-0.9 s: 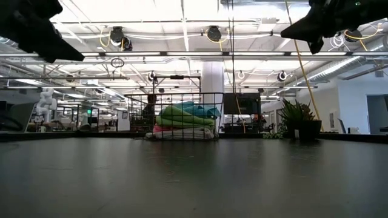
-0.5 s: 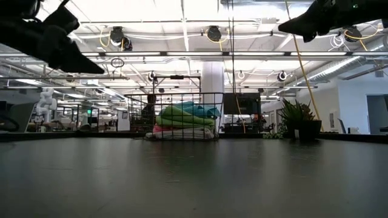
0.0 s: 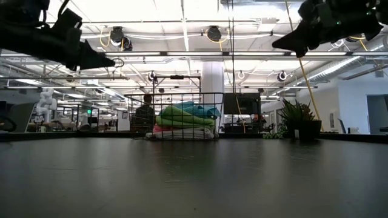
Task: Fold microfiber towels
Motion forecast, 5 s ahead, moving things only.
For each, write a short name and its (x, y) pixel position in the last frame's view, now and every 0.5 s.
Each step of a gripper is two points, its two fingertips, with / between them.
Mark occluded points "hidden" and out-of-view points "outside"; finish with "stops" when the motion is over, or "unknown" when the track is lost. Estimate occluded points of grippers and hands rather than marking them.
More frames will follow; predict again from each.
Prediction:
left gripper: (113, 65)/(115, 62) (113, 68)/(115, 65) (108, 74)/(109, 71) (104, 80)/(106, 77) (102, 84)/(104, 81) (102, 87)/(104, 84) (102, 91)/(104, 87) (102, 94)/(104, 90) stops
right gripper: (273, 47)/(272, 43) (283, 41)/(282, 38) (292, 39)/(291, 36) (293, 46)/(293, 42) (289, 57)/(289, 53) stops

